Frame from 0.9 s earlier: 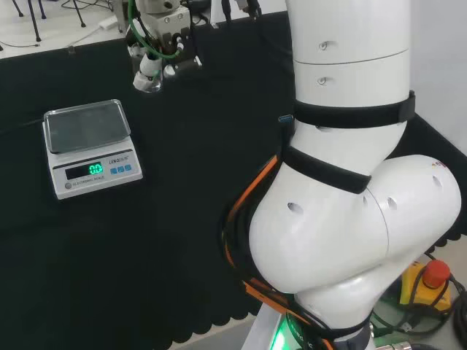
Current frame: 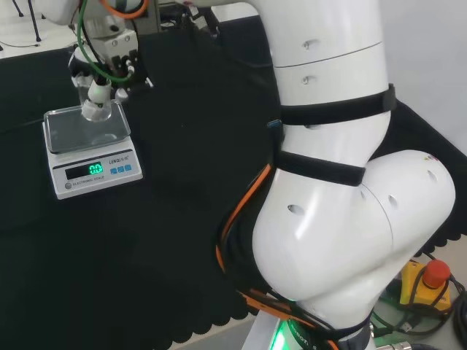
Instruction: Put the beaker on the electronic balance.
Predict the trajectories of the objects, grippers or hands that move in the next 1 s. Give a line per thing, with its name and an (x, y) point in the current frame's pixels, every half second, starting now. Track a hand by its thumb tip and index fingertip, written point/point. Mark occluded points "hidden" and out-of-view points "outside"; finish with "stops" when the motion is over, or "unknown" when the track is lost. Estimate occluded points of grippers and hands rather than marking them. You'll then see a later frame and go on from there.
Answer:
clear glass beaker: (95, 99) (84, 119) (79, 119)
five-fingered robot hand: (89, 114)/(77, 81) (78, 131)/(65, 101) (59, 138)/(42, 89)

